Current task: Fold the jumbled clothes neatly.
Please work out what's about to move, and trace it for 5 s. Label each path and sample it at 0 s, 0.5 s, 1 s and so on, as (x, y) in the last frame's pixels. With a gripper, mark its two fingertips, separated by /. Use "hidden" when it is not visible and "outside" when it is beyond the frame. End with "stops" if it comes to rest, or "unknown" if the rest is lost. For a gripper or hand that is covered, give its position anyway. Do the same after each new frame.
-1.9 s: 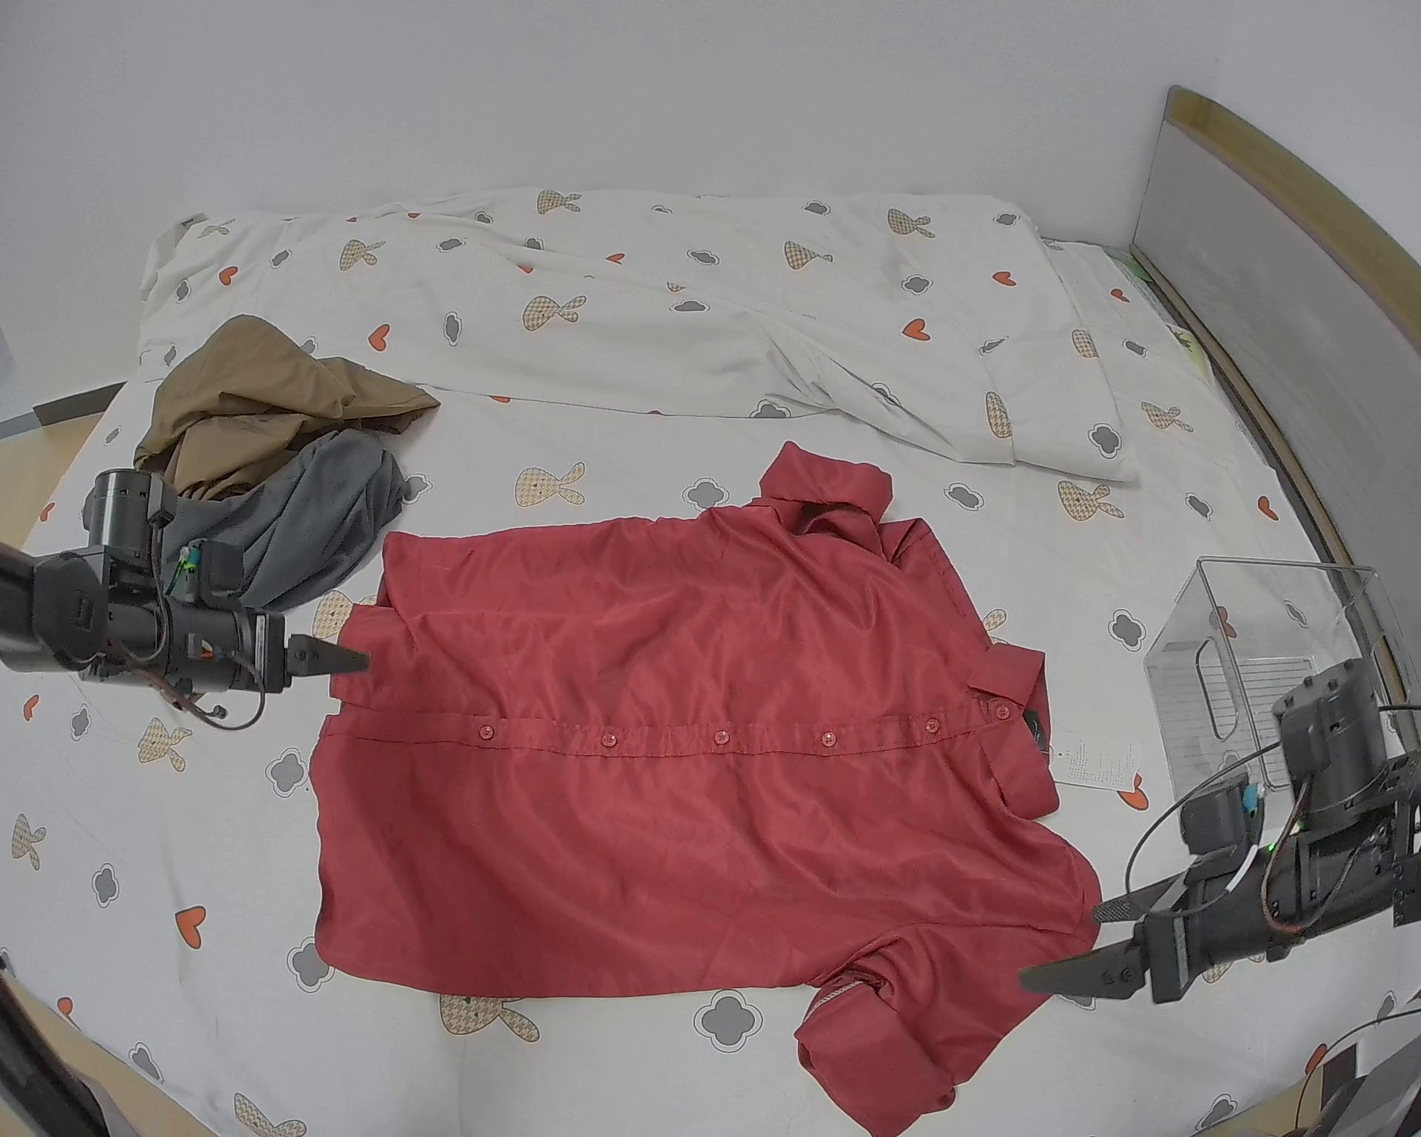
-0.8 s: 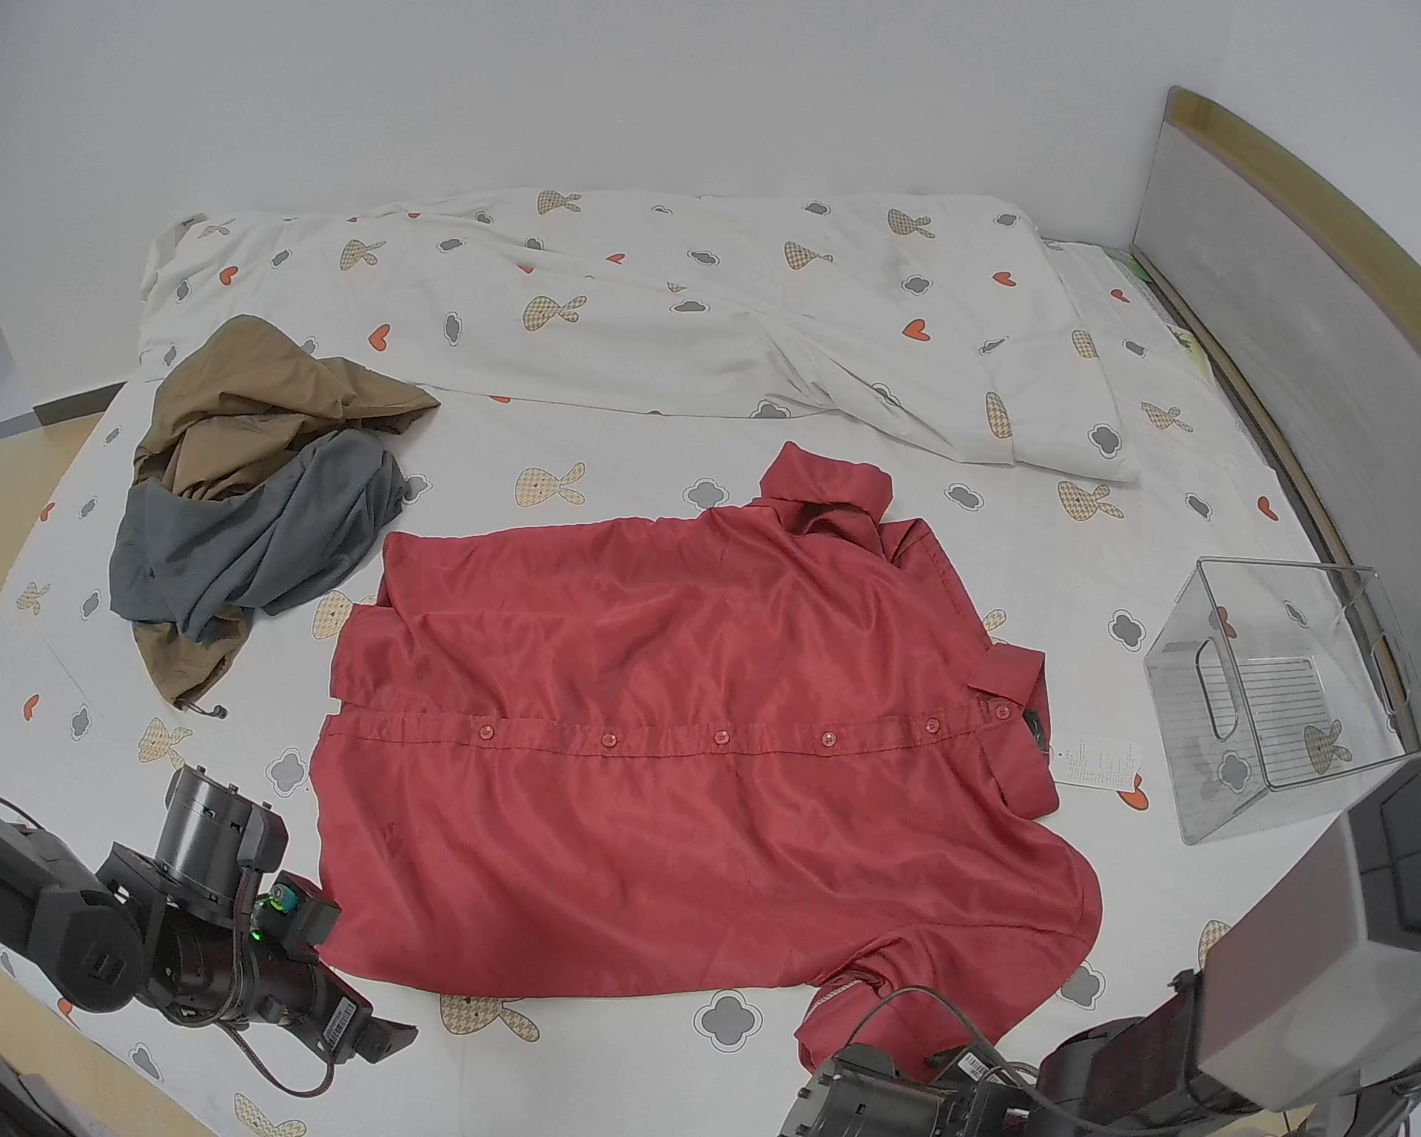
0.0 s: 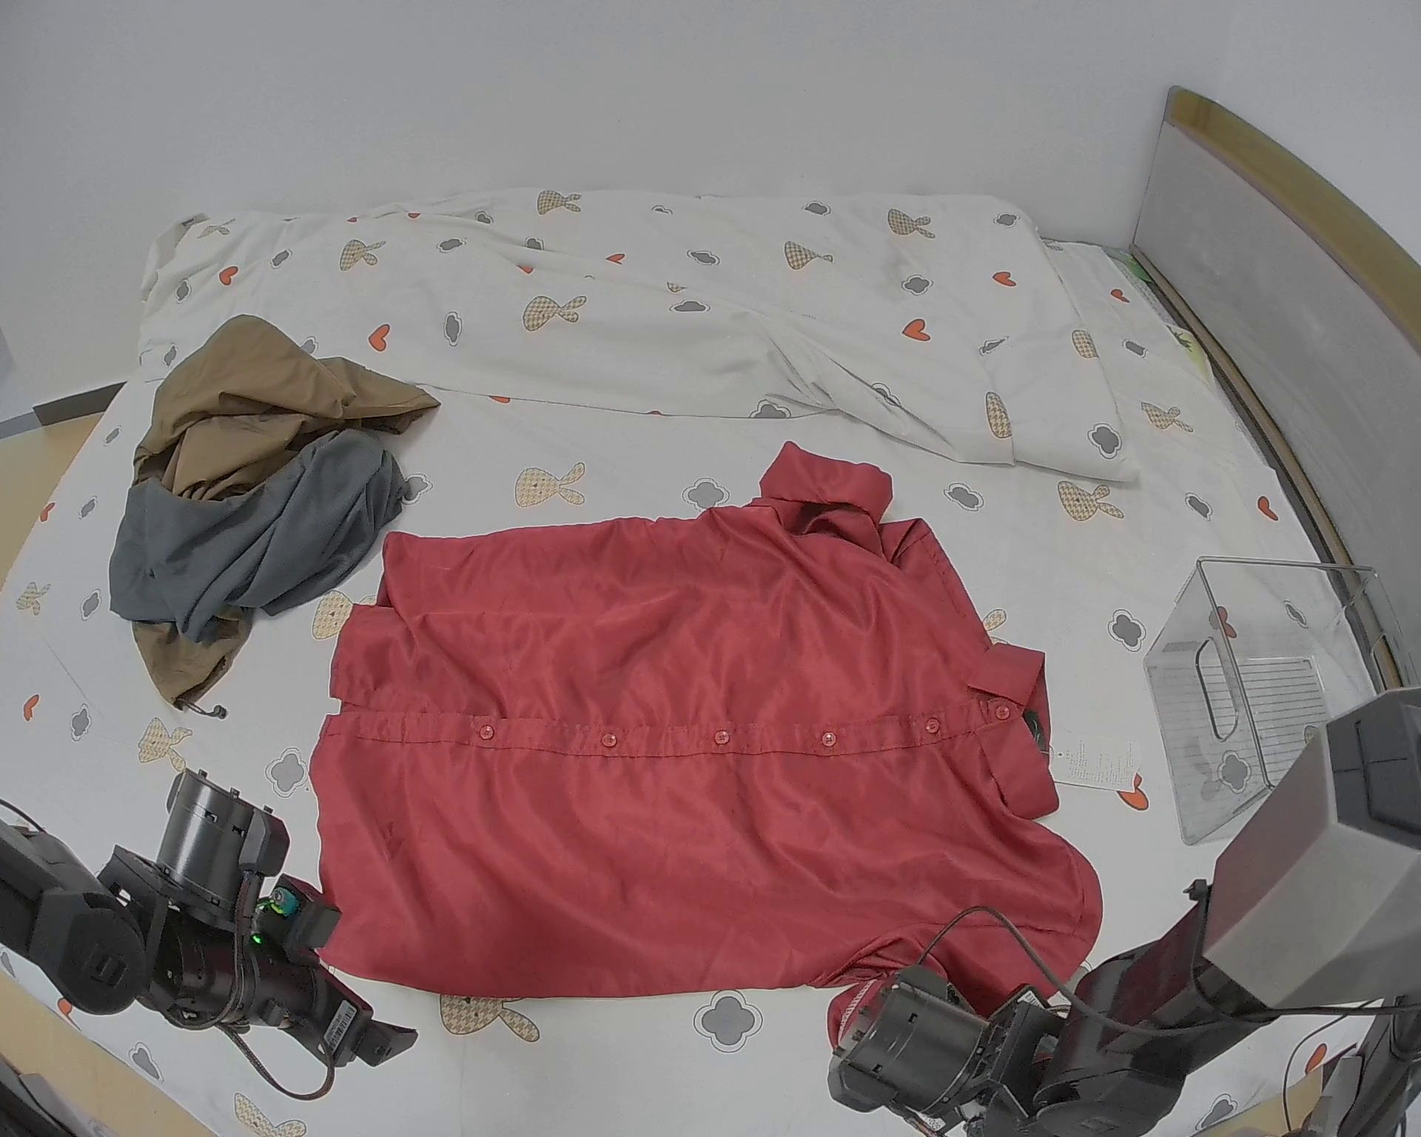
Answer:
red button-up shirt: (719, 760) (719, 760) (719, 762) (719, 764) (719, 764) (719, 766) (718, 777) (717, 786) (716, 787) (715, 788) (714, 811)
robot's left gripper: (320, 945)/(416, 1024) (336, 934)/(432, 1013) (360, 918)/(454, 996) (366, 927)/(453, 1002) (365, 929)/(446, 997) (400, 969)/(404, 972) (389, 991)/(392, 994) (404, 998)/(407, 1001) (399, 979)/(402, 982) (382, 990)/(385, 993) (392, 1013)/(396, 1016)
robot's right gripper: (941, 1038)/(950, 1031) (943, 1048)/(954, 1041) (935, 1050)/(945, 1042) (938, 1048)/(948, 1040) (941, 1055)/(952, 1047) (944, 1060)/(954, 1052) (964, 1131)/(972, 1122) outside outside outside outside

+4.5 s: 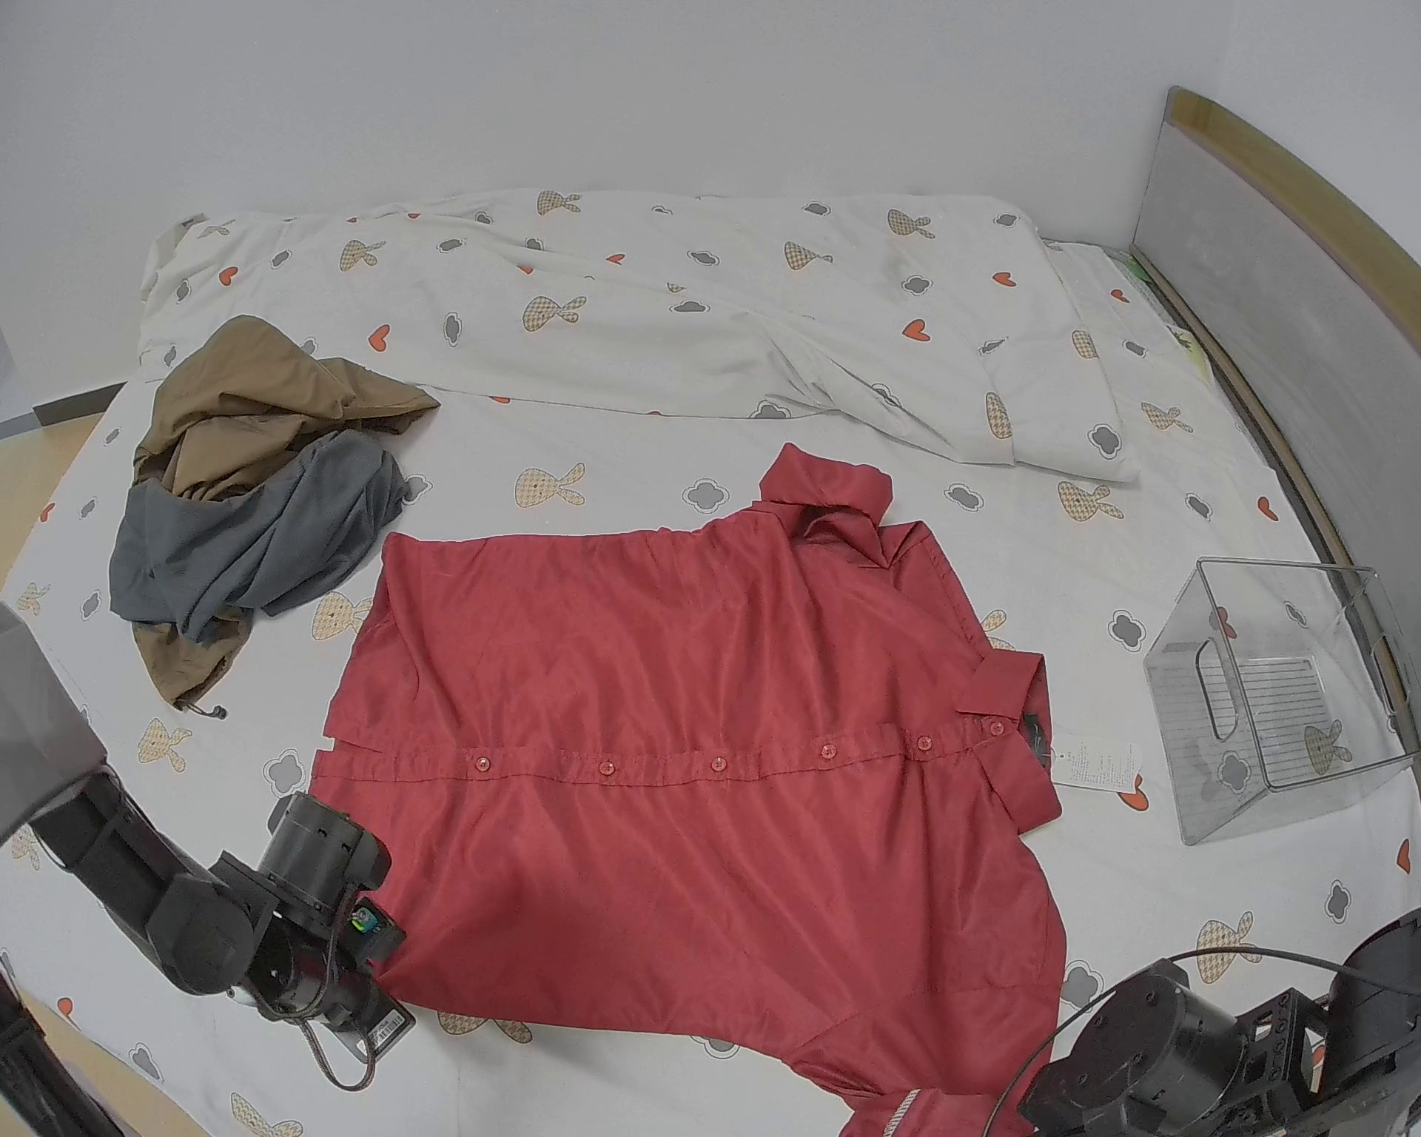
red button-up shirt: (715, 788) (714, 811) (713, 833) stops
robot's left gripper: (382, 990)/(385, 993) (392, 1013)/(396, 1016) (376, 1046)/(379, 1049) (361, 1050)/(398, 1092) (347, 1018)/(429, 1110) (317, 920)/(405, 986) (157, 653)/(231, 646) (131, 605)/(200, 584) (119, 655)/(170, 637) (142, 723)/(205, 737) (178, 798)/(250, 815)
robot's right gripper: outside outside outside outside outside (1060, 1024)/(1125, 939) (1165, 701)/(1222, 676) (1057, 736)/(1133, 714) (1006, 1007)/(1090, 933) outside/(1106, 1053) (1031, 1114)/(1112, 1008)

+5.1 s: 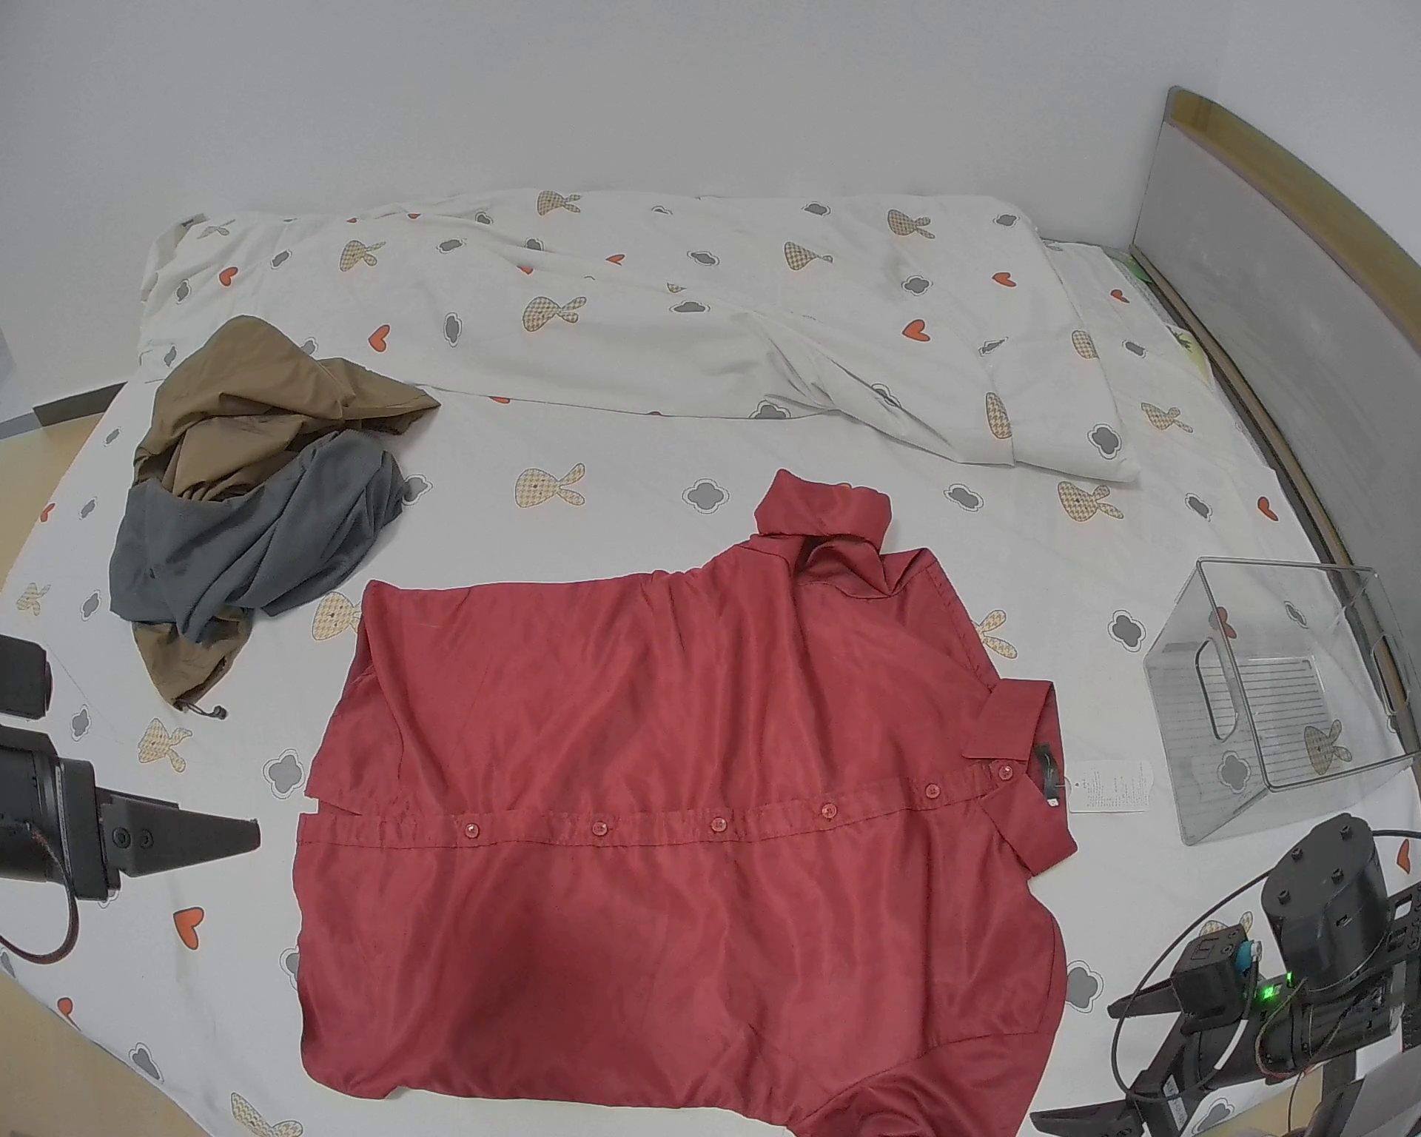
red button-up shirt: (710, 842) (708, 793) (706, 771) (706, 771) (706, 771) (706, 771) (706, 771) (706, 771) (706, 771) (705, 767) (703, 756)
robot's left gripper: (182, 802)/(256, 822) (184, 805)/(258, 825) (185, 794)/(259, 814) (189, 799)/(263, 820) (187, 799)/(261, 821) (186, 800)/(259, 823) (183, 798)/(256, 822) (180, 795)/(252, 821) (181, 787)/(254, 813) (176, 847)/(271, 917) (218, 925)/(312, 1040)
robot's right gripper: (1032, 1111)/(1113, 1006) (1029, 1111)/(1110, 1005) outside/(1065, 1043) outside/(996, 1044) (919, 1122)/(1005, 1026) (949, 1037)/(1042, 951) (904, 1083)/(993, 988) (893, 1094)/(979, 1001) (924, 1066)/(930, 1060) (952, 1011)/(958, 1004) (967, 919)/(974, 913)

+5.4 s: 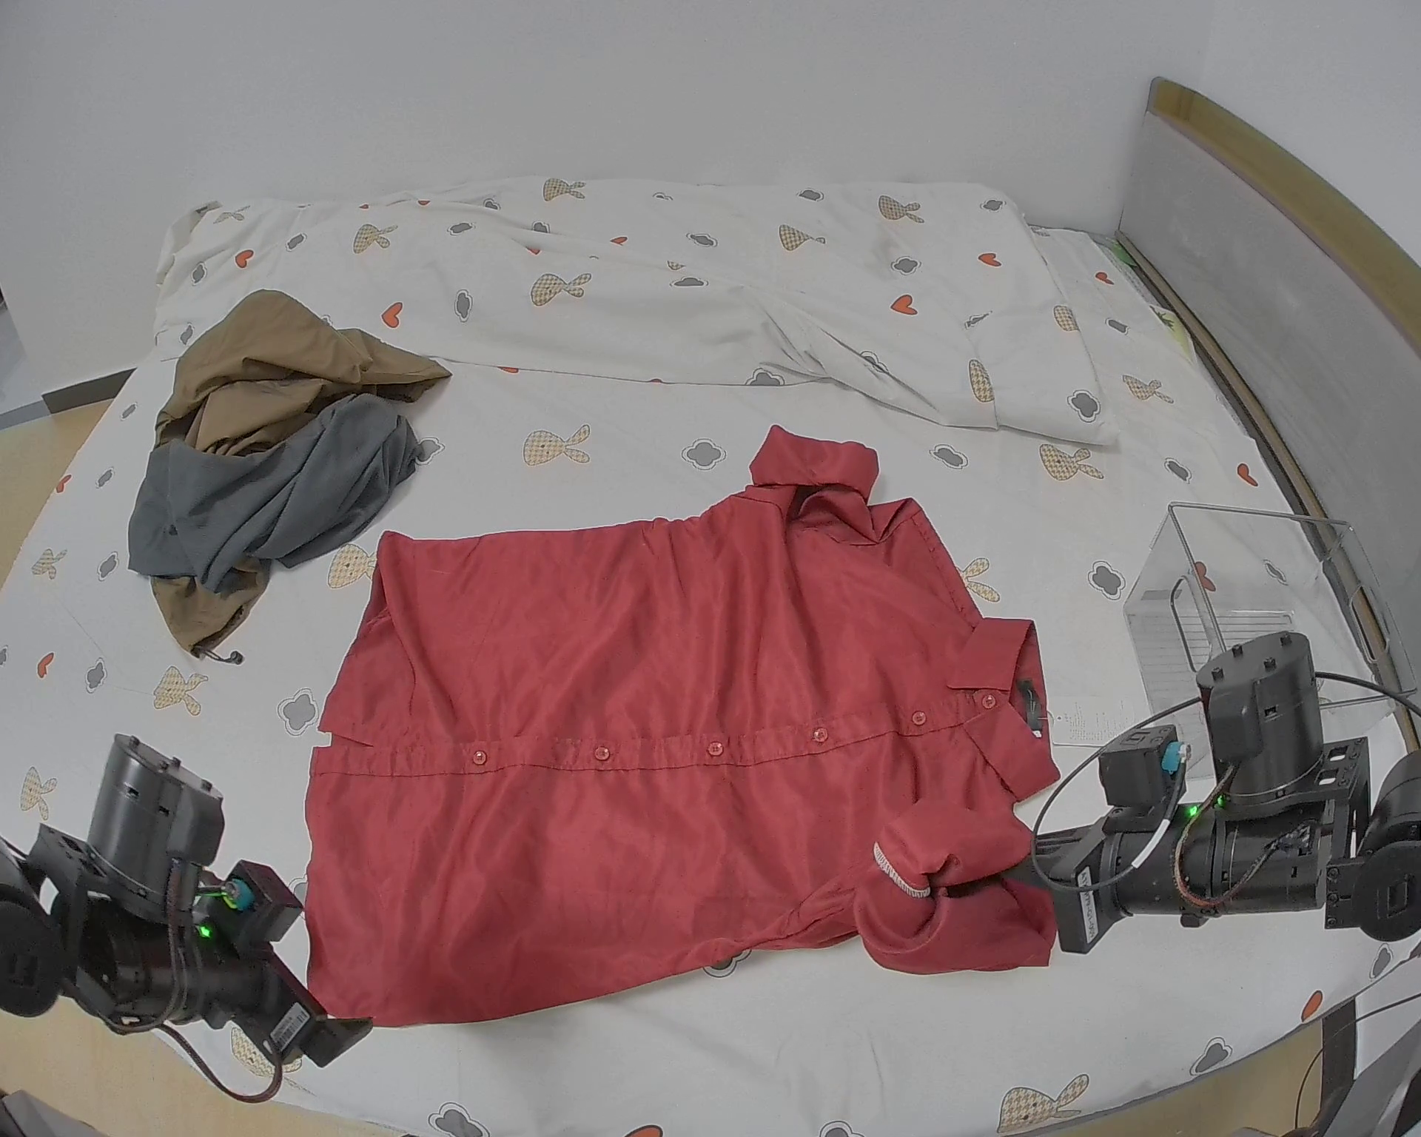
red button-up shirt: (699, 744) (697, 740) (695, 733) (695, 733) (695, 733) (695, 733) (696, 733) (698, 732) (699, 730) (706, 718) (708, 708)
robot's left gripper: (277, 908)/(369, 1014) (323, 942)/(407, 1042) (331, 917)/(415, 1013) (350, 924)/(431, 1018) (361, 943)/(438, 1038) (343, 912)/(423, 1003) (321, 878)/(406, 968) (325, 907)/(401, 990) (360, 963)/(364, 967) (380, 894)/(384, 898) (377, 820)/(381, 824)
robot's right gripper: (996, 849)/(1003, 844) (994, 808)/(1000, 804) (976, 767)/(982, 763) (974, 765)/(980, 762) (978, 763)/(984, 759) (981, 769)/(987, 766) (985, 780)/(991, 776) (987, 779)/(993, 775) (1002, 787)/(1008, 784) (1029, 766)/(1035, 763) (1042, 708)/(1048, 705)

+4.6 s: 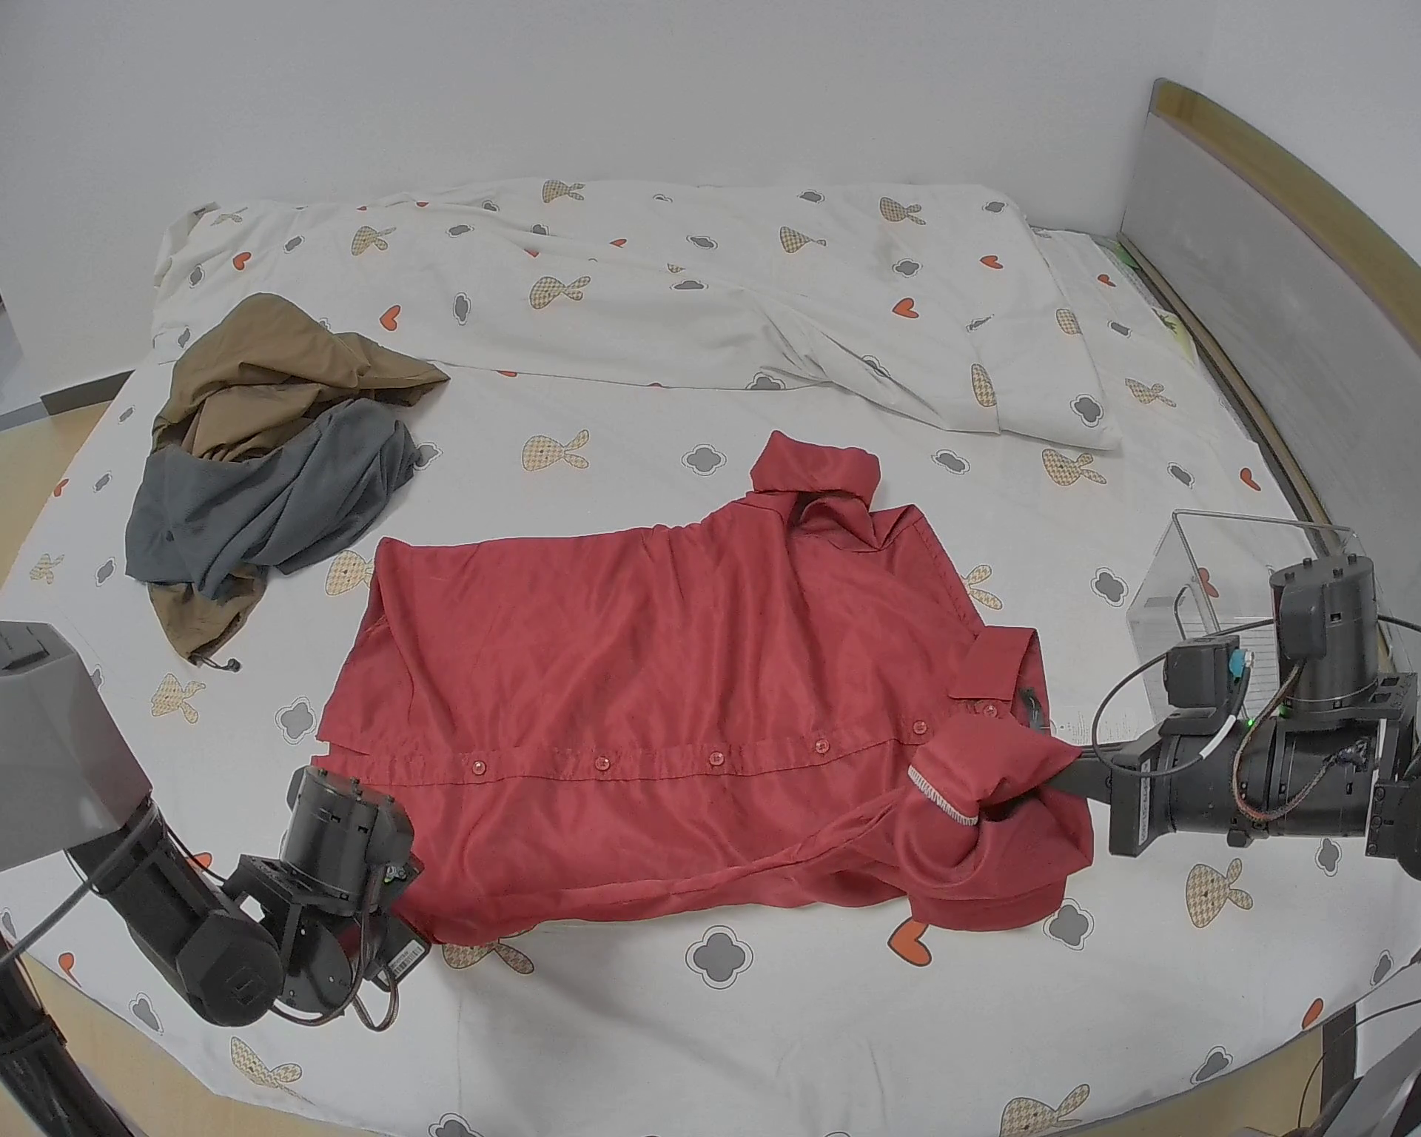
robot's left gripper: (380, 882)/(384, 886) (379, 806)/(383, 809) (402, 776)/(406, 779) (385, 737)/(438, 780) (323, 728)/(410, 793) (335, 756)/(427, 810) (347, 703)/(393, 723) (313, 706)/(381, 713) (332, 754)/(398, 756) (345, 736)/(408, 736) (361, 738)/(411, 739)
robot's right gripper: (1035, 757)/(1041, 754) (1040, 702)/(1046, 699) (1037, 693)/(1043, 691) (991, 661)/(997, 660) (969, 651)/(975, 650) (974, 665)/(980, 664) (979, 673)/(984, 671) (983, 678)/(989, 677) (987, 684)/(993, 683) stops

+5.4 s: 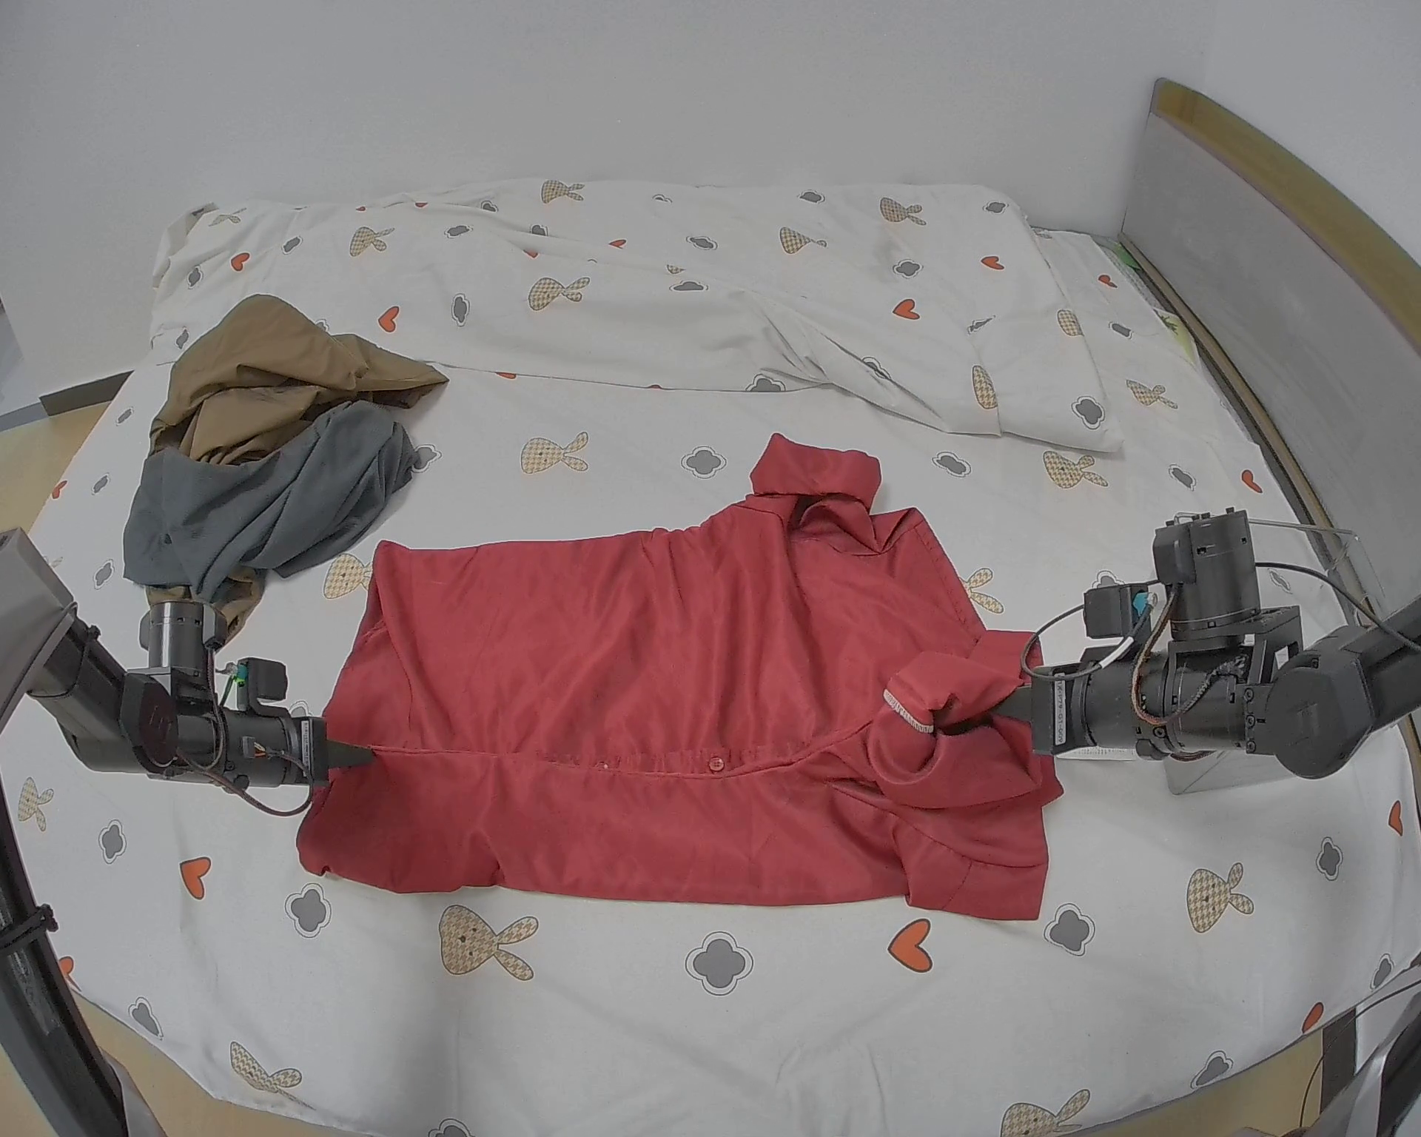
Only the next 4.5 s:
robot's left gripper: (371, 749)/(374, 749) (346, 748)/(349, 748) (346, 745)/(349, 744) (310, 736)/(370, 735) (372, 779)/(428, 787) (370, 797)/(425, 801) (352, 797)/(405, 796) (350, 793)/(404, 793) (358, 779)/(413, 784) (377, 796)/(432, 802)
robot's right gripper: (989, 690)/(995, 689) (989, 687)/(995, 686) (987, 677)/(993, 676) (984, 665)/(989, 664) (975, 634)/(981, 634) (967, 626)/(972, 625) (920, 633)/(996, 628) (982, 728)/(1060, 723) (1018, 813)/(1073, 808) (982, 822)/(1038, 821)

